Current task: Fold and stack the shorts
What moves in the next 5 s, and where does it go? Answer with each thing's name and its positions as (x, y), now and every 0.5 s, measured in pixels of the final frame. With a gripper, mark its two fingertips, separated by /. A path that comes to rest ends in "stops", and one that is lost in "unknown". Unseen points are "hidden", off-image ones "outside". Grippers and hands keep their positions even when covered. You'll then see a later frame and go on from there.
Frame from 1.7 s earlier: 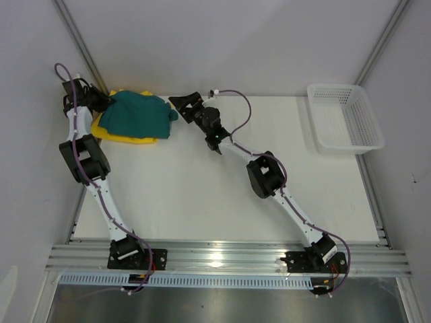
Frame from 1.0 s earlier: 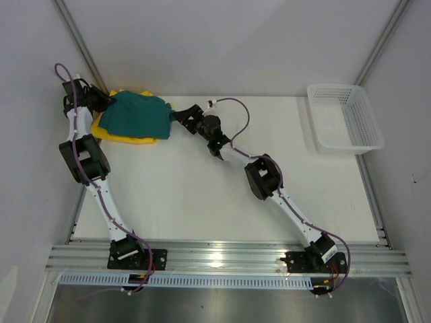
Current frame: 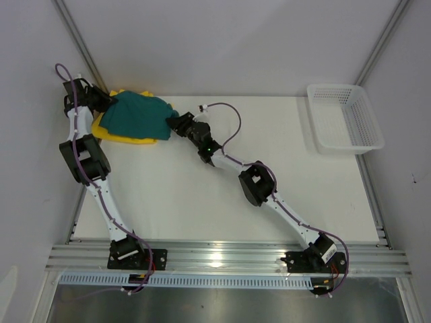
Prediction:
teal shorts: (138, 116) (139, 116) (140, 116) (147, 114) (171, 109) (173, 116) (182, 134) (192, 152) (190, 158) stops
yellow shorts: (130, 118) (130, 118) (131, 118) (137, 118) (157, 120) (160, 120) (165, 125) (172, 134) stops
robot's left gripper: (117, 102)/(117, 101) (119, 102)/(119, 101) (121, 102)/(121, 101) (129, 100)/(129, 99) (151, 98)/(151, 98) (151, 103)/(151, 103) (155, 136)/(155, 136) (164, 151)/(164, 150) (154, 167)/(167, 152) (152, 165)/(165, 151) (161, 160)/(171, 151)
robot's right gripper: (167, 120)/(170, 122) (166, 120)/(173, 124) (165, 127)/(168, 128) (173, 125)/(173, 125) (200, 103)/(200, 103) (201, 114)/(201, 114) (211, 141)/(211, 141) (223, 158)/(227, 161) (219, 139)/(233, 147) (212, 144)/(225, 151) (216, 149)/(217, 149)

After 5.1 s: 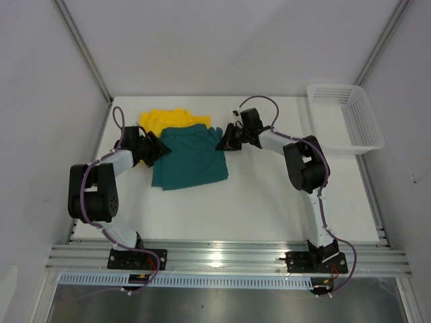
teal shorts: (190, 157) (187, 147) (184, 137) (180, 130) (171, 133) (169, 136) (169, 137) (170, 137) (172, 137) (170, 133) (159, 127)
yellow shorts: (172, 137) (172, 137) (172, 137) (172, 137) (172, 137) (172, 137) (172, 137) (172, 137) (174, 136) (171, 134) (161, 128)
robot's left gripper: (162, 159)/(171, 151) (172, 147)/(172, 147) (170, 137)/(170, 137) (158, 119)/(158, 119) (150, 124)/(150, 124) (148, 137)/(154, 133) (124, 123)/(142, 111) (155, 132)/(175, 125) (165, 145)/(185, 140) (166, 140)/(185, 136) (146, 134)/(163, 127)
robot's right gripper: (217, 149)/(217, 149) (217, 144)/(217, 144) (212, 139)/(212, 139) (199, 116)/(199, 116) (192, 123)/(192, 123) (194, 130)/(198, 131) (197, 124)/(210, 128) (219, 125)/(234, 129) (237, 132)/(251, 136) (248, 133)/(261, 138) (251, 133)/(264, 138)

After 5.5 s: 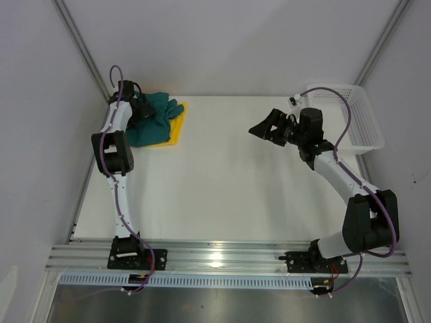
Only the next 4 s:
robot's left gripper: (136, 128)/(152, 118) (136, 125)/(150, 114) (143, 132)/(160, 122) (157, 141)/(175, 133) (168, 134)/(184, 128) (169, 132)/(187, 126) (152, 131)/(172, 122) (149, 164)/(169, 157) (152, 179)/(169, 174)
robot's right gripper: (250, 130)/(263, 135) (250, 130)/(263, 135) (251, 132)/(264, 137) (255, 136)/(267, 140) (258, 136)/(270, 140) (262, 136)/(274, 141) (267, 141)/(280, 145) (288, 160)/(308, 161) (288, 172)/(308, 176)

